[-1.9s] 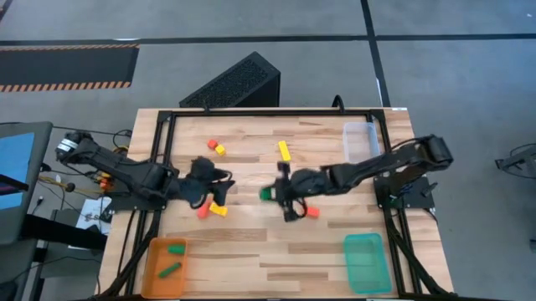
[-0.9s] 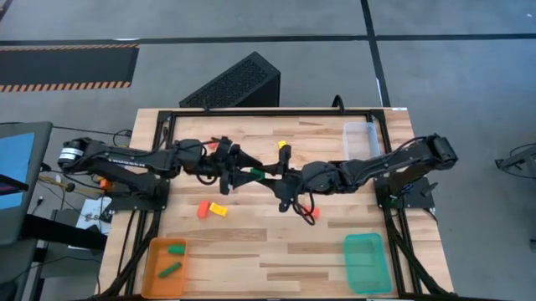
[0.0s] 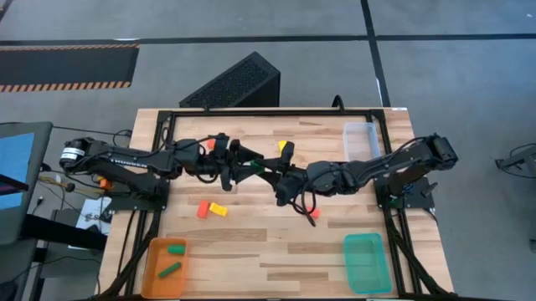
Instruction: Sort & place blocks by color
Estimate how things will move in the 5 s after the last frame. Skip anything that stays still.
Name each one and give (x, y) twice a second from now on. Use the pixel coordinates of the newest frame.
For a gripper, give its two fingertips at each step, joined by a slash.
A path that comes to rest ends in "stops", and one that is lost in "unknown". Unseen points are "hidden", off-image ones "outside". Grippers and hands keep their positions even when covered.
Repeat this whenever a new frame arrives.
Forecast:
short green block: (256, 166) (256, 168) (220, 206) (184, 245) hidden hidden (172, 259) stops
robot's left gripper: (264, 158)/(263, 167) (264, 165)/(263, 173) (256, 173)/(257, 179) (186, 249)/(189, 255) (162, 262)/(168, 272) (185, 240)/(190, 250) (215, 207)/(219, 217) (231, 187)/(234, 195) (237, 179)/(241, 186) (226, 185)/(233, 193) (234, 184)/(241, 193)
robot's right gripper: (256, 171)/(256, 163) (255, 173)/(256, 166) (258, 180)/(262, 162) (283, 181)/(293, 169) (299, 205)/(307, 194) (298, 221)/(304, 210) (306, 205)/(315, 195) (305, 230)/(313, 220) (287, 219)/(293, 210) (305, 218)/(307, 205) (306, 219)/(309, 206)

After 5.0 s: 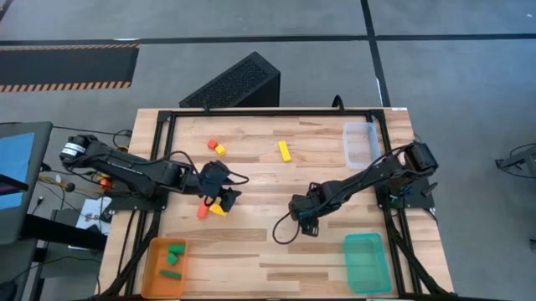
red rectangular block: hidden hidden (289, 191) (296, 197) (333, 229) (349, 244) (358, 253) stops
robot's left gripper: (234, 184)/(241, 193) (247, 189)/(253, 198) (271, 193)/(276, 197) (283, 187)/(287, 188) (279, 184)/(283, 187) (256, 166)/(262, 171) (229, 156)/(237, 162) (223, 182)/(230, 188) (199, 196)/(209, 203) (196, 208)/(205, 215) (203, 213)/(208, 219)
robot's right gripper: (306, 219)/(309, 206) (312, 217)/(314, 207) (293, 204)/(295, 197) (292, 195)/(293, 188) (349, 243)/(349, 236) (364, 257)/(366, 250) (344, 242)/(350, 229) (318, 210)/(323, 198) (298, 214)/(302, 203) (295, 217)/(298, 207) (295, 217)/(298, 207)

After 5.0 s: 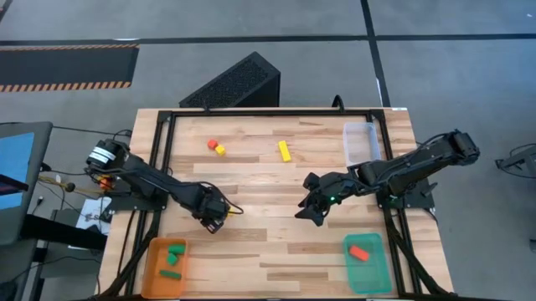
red rectangular block: hidden (232, 192) (251, 183) (256, 184) (259, 184) hidden (367, 265) (368, 270) (370, 276) stops
robot's left gripper: (203, 213)/(208, 219) (231, 191)/(233, 196) (249, 180)/(250, 186) (250, 180)/(252, 187) (250, 183)/(252, 195) (245, 169)/(249, 182) (235, 157)/(241, 168) (209, 145)/(218, 152) (209, 132)/(218, 136) (209, 143)/(217, 148) (217, 144)/(220, 146)
robot's right gripper: (295, 217)/(298, 207) (274, 196)/(277, 192) (251, 188)/(254, 185) (253, 185)/(257, 182) (296, 203)/(300, 199) (374, 251)/(374, 244) (375, 274)/(374, 262) (350, 255)/(347, 241) (320, 213)/(324, 205) (318, 208)/(322, 201) (313, 193)/(318, 188)

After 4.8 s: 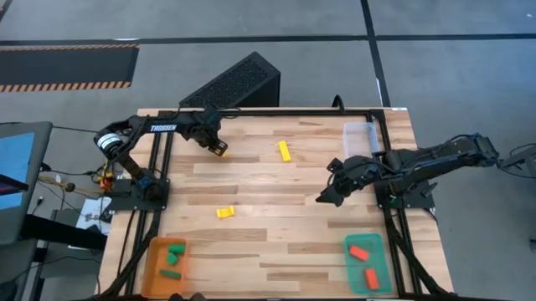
red cube: hidden hidden (257, 142) (262, 156) (266, 164) (265, 165) (272, 176) (289, 191) hidden (364, 246) (366, 246)
robot's left gripper: (213, 144)/(216, 147) (234, 130)/(237, 132) (262, 140)/(263, 145) (266, 155)/(265, 161) (270, 162)/(270, 169) (270, 164)/(269, 171) (270, 166)/(269, 174) (270, 161)/(269, 173) (247, 149)/(255, 161) (234, 140)/(243, 151) (229, 137)/(238, 147)
robot's right gripper: (315, 201)/(320, 194) (306, 172)/(312, 172) (288, 156)/(288, 162) (273, 155)/(271, 161) (260, 164)/(259, 168) (260, 168)/(259, 170) (260, 166)/(259, 169) (269, 183)/(270, 183) (355, 227)/(359, 222) (367, 252)/(373, 245) (352, 248)/(363, 240)

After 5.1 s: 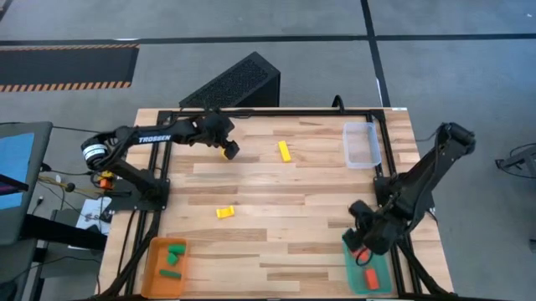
small yellow block: (225, 155) (225, 155) (225, 155) hidden hidden hidden hidden hidden hidden (265, 163) (268, 168)
robot's left gripper: (229, 137)/(237, 146) (223, 129)/(232, 138) (221, 138)/(230, 145) (221, 146)/(230, 154) (225, 147)/(230, 152) (235, 151)/(236, 151) (232, 143)/(234, 145) (226, 153)/(234, 158) (250, 159)/(252, 161) (273, 167)/(272, 173) (275, 166)/(274, 173)
robot's right gripper: (345, 242)/(356, 234) (320, 200)/(331, 194) (312, 191)/(321, 186) (306, 191)/(316, 186) (303, 189)/(313, 184) (292, 180)/(300, 177) (292, 180)/(300, 178) (292, 178)/(299, 175) (286, 175)/(292, 174) (272, 174)/(276, 175) (262, 170)/(265, 172)

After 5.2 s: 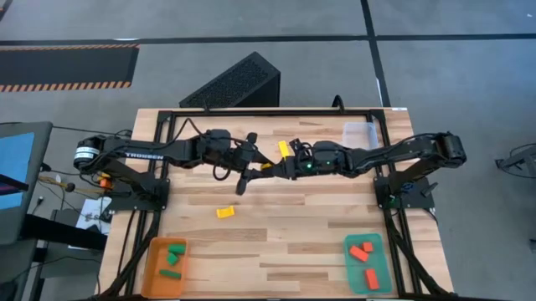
small yellow block: (267, 168) (266, 175) (266, 174) (265, 165) (265, 165) hidden hidden hidden hidden (357, 152) (356, 156)
robot's left gripper: (275, 168)/(273, 175) (274, 171)/(273, 178) (273, 168)/(273, 175) (272, 163)/(272, 170) (272, 163)/(272, 171) (276, 161)/(277, 168) (278, 163)/(278, 170) (265, 151)/(269, 163) (239, 158)/(246, 169) (228, 179)/(233, 191) (219, 197)/(222, 209)
robot's right gripper: (262, 168)/(265, 169) (263, 167)/(264, 168) (262, 168)/(266, 172) (265, 172)/(270, 175) (264, 163)/(268, 166) (264, 161)/(270, 164) (268, 165)/(271, 167) (290, 159)/(294, 160) (344, 145)/(350, 145) (354, 152)/(362, 152) (351, 153)/(363, 152)

